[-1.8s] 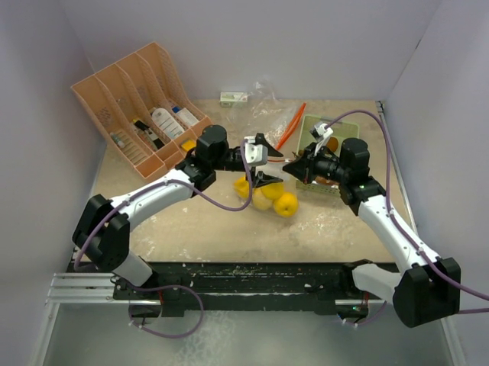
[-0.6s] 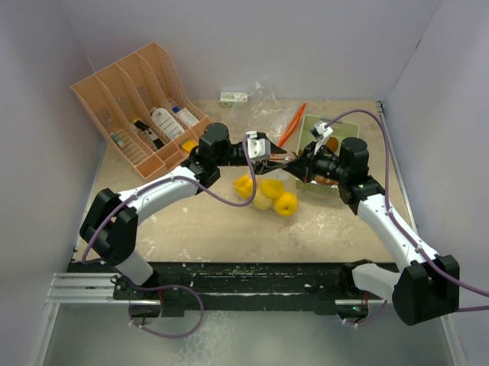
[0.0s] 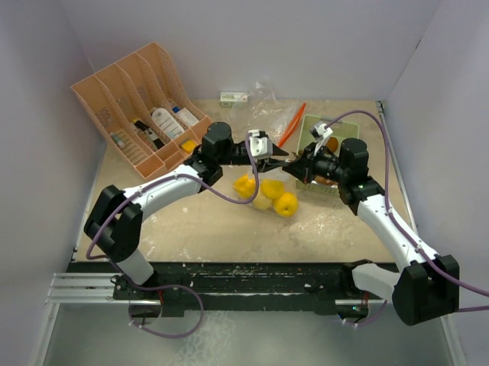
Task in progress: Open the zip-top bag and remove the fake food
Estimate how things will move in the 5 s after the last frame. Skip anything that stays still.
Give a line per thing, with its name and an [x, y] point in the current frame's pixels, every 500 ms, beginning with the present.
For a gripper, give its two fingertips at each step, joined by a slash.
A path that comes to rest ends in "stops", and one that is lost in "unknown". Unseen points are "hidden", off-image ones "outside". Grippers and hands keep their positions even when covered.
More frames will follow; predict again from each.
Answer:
clear zip-top bag with orange zipper: [267, 186] [267, 186] [277, 187] [291, 178] [296, 167] [282, 160] [251, 149] [248, 158] [259, 170] [264, 173] [266, 173]
yellow bell pepper: [244, 185] [244, 185] [256, 187] [272, 186] [279, 183] [268, 178] [243, 168] [241, 168] [245, 173] [247, 175] [249, 177]
yellow pear: [271, 188] [271, 188] [278, 189] [291, 182] [299, 172] [288, 166] [259, 152] [257, 158] [267, 169] [270, 174] [271, 176]
yellow apple: [285, 204] [285, 204] [294, 205] [312, 194] [323, 179] [312, 173] [282, 152] [271, 153] [276, 159] [279, 161] [281, 161]
pale yellow round fruit: [261, 199] [261, 199] [272, 202] [290, 197] [301, 189] [290, 182] [263, 167] [254, 160] [258, 161] stops
robot's left gripper: [289, 156]/[290, 163] [290, 159]/[290, 161] [284, 159]/[284, 160] [271, 161]/[272, 162] [247, 168]/[247, 168] [224, 165]/[225, 165] [201, 171]/[202, 170] [213, 183]/[214, 183] [223, 180]/[224, 180] [234, 179]/[235, 179] [235, 179]/[236, 179]
robot's right gripper: [283, 167]/[283, 167] [283, 167]/[283, 167] [288, 163]/[288, 163] [298, 157]/[298, 157] [309, 134]/[309, 134] [291, 134]/[291, 134] [254, 114]/[254, 114] [258, 135]/[270, 130] [278, 142]/[285, 140] [263, 183]/[273, 180] [273, 181]/[283, 178]

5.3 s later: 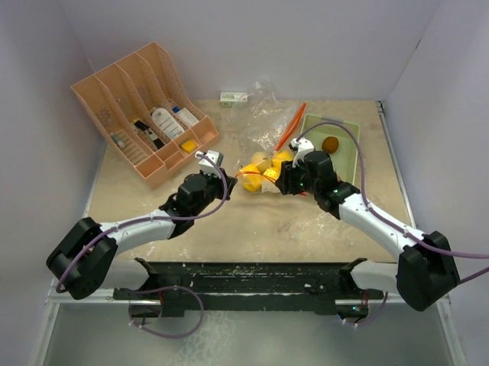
clear zip-top bag with orange zipper: [268, 173] [269, 172] [270, 172] [270, 172] [270, 172] [269, 172] [269, 175] [271, 191] stops
yellow pear: [271, 178] [272, 178] [273, 177] [275, 176] [276, 175] [276, 175] [273, 176] [273, 188] stops
robot's left gripper: [235, 178]/[236, 178] [230, 175]/[243, 180] [259, 147]/[272, 159] [270, 172]/[277, 184] [273, 166]/[275, 168] [274, 162]/[274, 162] [269, 155]/[269, 155] [255, 152]/[255, 152] [271, 188]/[281, 205] [276, 202]/[282, 218] [275, 209]/[279, 223]
robot's right gripper: [277, 182]/[286, 179] [283, 173]/[283, 173] [282, 172]/[282, 172] [285, 168]/[285, 168] [286, 169]/[286, 169] [281, 171]/[297, 166] [272, 167]/[272, 167] [266, 167]/[269, 166] [288, 164]/[301, 164] [310, 163]/[324, 167] [311, 167]/[325, 171]

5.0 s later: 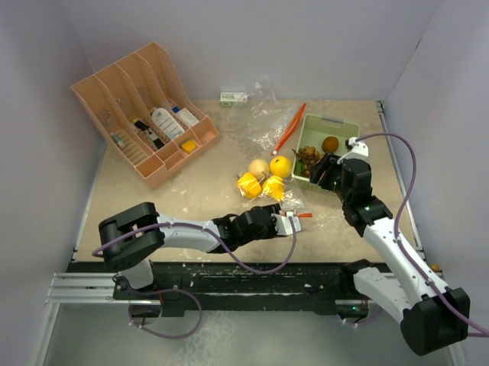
clear zip-top bag with orange zipper: [271, 191] [271, 190] [266, 184] [248, 184] [233, 194] [240, 194] [238, 194] [236, 193] stops
yellow bell pepper: [249, 185] [249, 185] [246, 182] [230, 193] [216, 217] [227, 215] stops
yellow pear: [273, 188] [273, 188] [270, 183] [267, 178] hidden hidden hidden hidden hidden [240, 188] [238, 189]
yellow apple: [280, 167] [280, 167] [279, 167] [278, 166] hidden [227, 176] [225, 175] [224, 175] [223, 175] [221, 174] [218, 175]
robot's left gripper: [275, 209]/[279, 223] [272, 207]/[274, 214] [273, 204]/[273, 204] [243, 159]/[243, 159] [240, 162]/[240, 162] [255, 174]/[255, 174] [253, 173]/[253, 173] [250, 171]/[250, 171] [251, 171]/[251, 171] [245, 167]/[245, 167] [246, 169]/[246, 169]
robot's right gripper: [311, 167]/[325, 171] [310, 165]/[324, 169] [307, 167]/[321, 170] [298, 163]/[311, 165] [291, 160]/[294, 160] [266, 171]/[266, 171] [255, 178]/[255, 178] [261, 171]/[262, 171] [243, 179]/[243, 179] [257, 180]/[257, 180] [239, 179]/[240, 179]

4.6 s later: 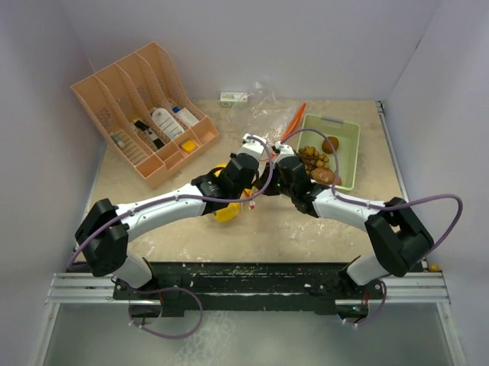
clear zip-top bag with orange zipper: [236, 191] [233, 192] [228, 192] [220, 192] [216, 191] [215, 191] [215, 193] [225, 196] [230, 199] [226, 200] [223, 200]
yellow bell pepper: [227, 211] [224, 212] [219, 213] [211, 213] [206, 212] [209, 211] [207, 214] [219, 216] [227, 216] [224, 218] [222, 220]
yellow apple: [222, 174] [216, 175] [209, 175] [201, 175] [197, 174] [194, 174] [191, 177] [205, 180] [212, 182] [209, 183] [207, 185]
robot's left gripper: [246, 168]/[246, 168] [246, 168]/[246, 168] [245, 168]/[245, 168] [242, 169]/[242, 169] [242, 169]/[242, 169] [240, 168]/[240, 168] [242, 171]/[242, 171] [249, 172]/[249, 172] [257, 171]/[257, 171] [195, 178]/[220, 175] [184, 182]/[208, 175]
robot's right gripper: [255, 183]/[256, 183] [240, 185]/[241, 185] [234, 182]/[247, 180] [218, 197]/[231, 189] [227, 194]/[227, 194] [212, 192]/[223, 182] [208, 193]/[215, 186] [222, 197]/[231, 192] [232, 196]/[243, 193] stops

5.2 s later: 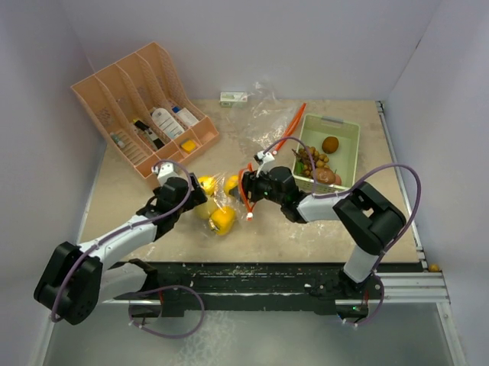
clear zip-top bag with orange zipper: [223, 201] [224, 193] [221, 185] [221, 187] [225, 195] [225, 197] [224, 197] [219, 199] [215, 203] stops
yellow bell pepper: [222, 220] [225, 210] [226, 201] [227, 203] [222, 211] [222, 213] [221, 213] [218, 216] [209, 220] [208, 220] [221, 208]
yellow pear: [234, 185] [239, 181] [263, 166] [308, 154] [314, 161] [316, 163] stops
yellow apple: [206, 185] [208, 177] [204, 172] [206, 175] [208, 175] [208, 175] [208, 176] [210, 178] [210, 179] stops
pale yellow round fruit: [205, 208] [213, 197] [211, 190] [210, 193] [208, 196] [208, 197] [208, 198] [206, 200] [201, 202] stops
brown halved fruit with white face: [324, 176] [324, 176] [324, 176] hidden [325, 176] [333, 177] [341, 173] [338, 162] stops
robot's left gripper: [181, 200]/[203, 191] [203, 182]/[203, 182] [197, 182]/[197, 182] [202, 186]/[202, 186] [199, 182]/[199, 182] stops
robot's right gripper: [231, 190]/[242, 186] [233, 189]/[243, 185] [261, 170]/[274, 166] [305, 154]/[320, 156] [299, 153]/[318, 154] [271, 172]/[271, 172] [243, 188]/[243, 188] [225, 196]/[228, 195] [210, 215]/[221, 209] [212, 225]/[215, 221] [222, 214]/[228, 210]

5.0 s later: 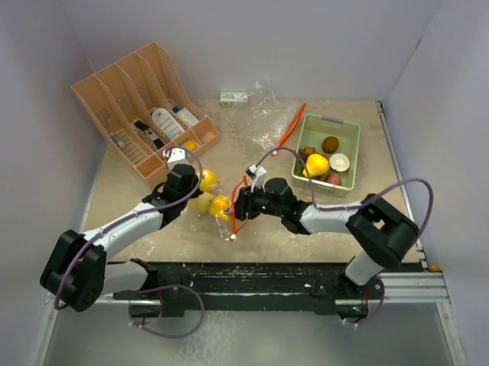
yellow bell pepper: [222, 207] [254, 191] [299, 161] [326, 150] [329, 150] stops
yellow pear: [315, 165] [315, 165] hidden [333, 175] [330, 174] stops
robot's right gripper: [227, 210]/[234, 207] [256, 194]/[265, 191] [300, 165]/[311, 165] [325, 152]/[336, 154] [330, 143]/[348, 147] [287, 163]/[299, 162] [249, 189]/[254, 187] [223, 192]/[230, 190] [231, 191]/[236, 189] [240, 205]/[241, 204] [247, 201]/[251, 199]

